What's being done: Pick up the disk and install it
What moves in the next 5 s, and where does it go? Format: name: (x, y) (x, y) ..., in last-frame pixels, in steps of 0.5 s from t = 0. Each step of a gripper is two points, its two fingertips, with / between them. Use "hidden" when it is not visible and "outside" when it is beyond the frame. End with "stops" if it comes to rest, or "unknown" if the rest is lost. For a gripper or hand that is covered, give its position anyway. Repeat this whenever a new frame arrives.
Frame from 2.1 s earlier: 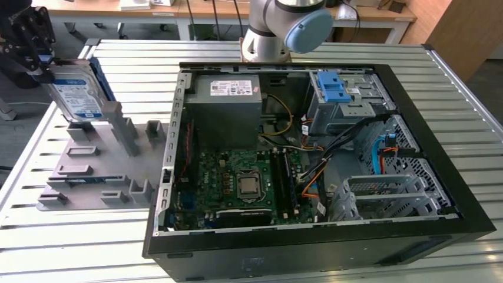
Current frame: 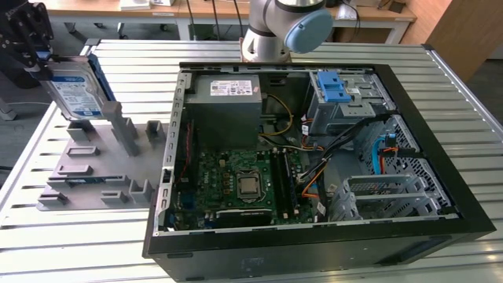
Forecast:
hard disk in blue caddy: (79, 90) (79, 90) (78, 89) (78, 88) (77, 87) (76, 85) (75, 83) (75, 82) (73, 80) (72, 78) (71, 76)
gripper: (54, 73)/(48, 83) (54, 73)/(48, 83) (54, 72)/(47, 82) (53, 72)/(47, 81) (52, 70)/(45, 79) (51, 68)/(44, 78) (49, 66)/(42, 76) (48, 65)/(42, 75) (47, 63)/(40, 72) (46, 61)/(39, 70) (44, 59)/(37, 69)

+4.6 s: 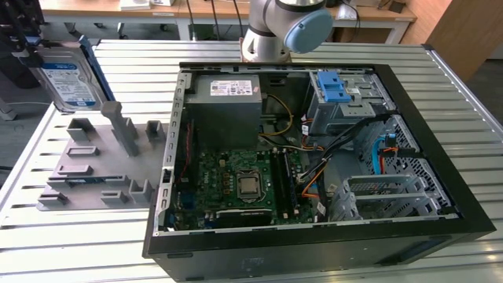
hard disk in blue caddy: (72, 78) (71, 76) (70, 75) (69, 74) (69, 73) (68, 71) (68, 70) (67, 69) (66, 68) stops
gripper: (45, 60)/(38, 70) (44, 59)/(37, 68) (43, 58)/(36, 67) (42, 56)/(35, 66) (42, 55)/(34, 64) (41, 54)/(33, 63) (40, 53)/(33, 63) (39, 52)/(32, 61) (38, 50)/(31, 60) (37, 48)/(29, 58) (36, 47)/(28, 56)

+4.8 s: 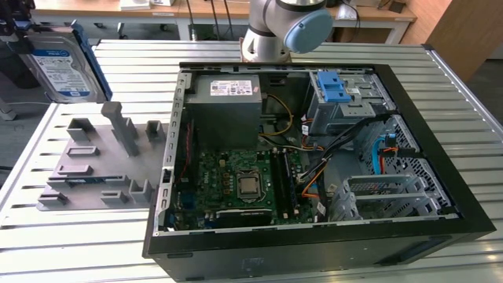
hard disk in blue caddy: (64, 65) (64, 64) (62, 62) (61, 60) (61, 59) (60, 57) (59, 56) (58, 54) (57, 53) stops
gripper: (37, 47)/(29, 57) (36, 46)/(28, 55) (34, 44)/(26, 53) (33, 42)/(25, 52) (32, 41)/(24, 50) (31, 39)/(23, 49) (31, 39)/(22, 48) (30, 38)/(21, 47) (28, 34)/(19, 44) stops

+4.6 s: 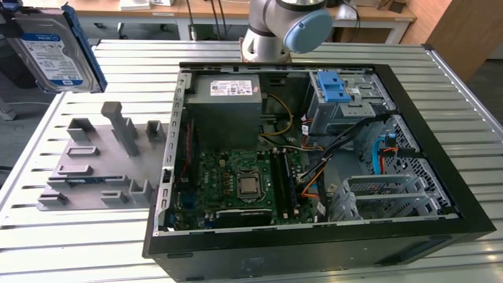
hard disk in blue caddy: (56, 51) (55, 51) (55, 50) (54, 50) (54, 49) (53, 48) (53, 47) (52, 46) (52, 45) (51, 43) (50, 41)
gripper: (26, 32)/(17, 41) (26, 31)/(17, 40) (25, 31)/(17, 40) (25, 30)/(16, 39) (24, 29)/(15, 38) (24, 28)/(15, 37) (23, 28)/(14, 37) (23, 26)/(13, 35) (22, 26)/(13, 35) (21, 24)/(12, 33) (19, 21)/(10, 30)

